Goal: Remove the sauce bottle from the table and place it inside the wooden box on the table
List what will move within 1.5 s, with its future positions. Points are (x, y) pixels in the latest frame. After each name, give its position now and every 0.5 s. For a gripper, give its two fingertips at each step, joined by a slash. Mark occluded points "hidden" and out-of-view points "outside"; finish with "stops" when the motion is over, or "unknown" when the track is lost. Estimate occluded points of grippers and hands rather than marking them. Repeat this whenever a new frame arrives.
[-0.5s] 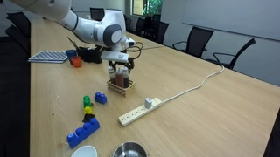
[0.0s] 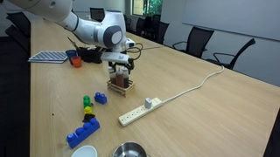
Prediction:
gripper: (129, 74)/(116, 72) (131, 68)/(118, 68) (134, 42)/(121, 45) (134, 43)/(120, 45)

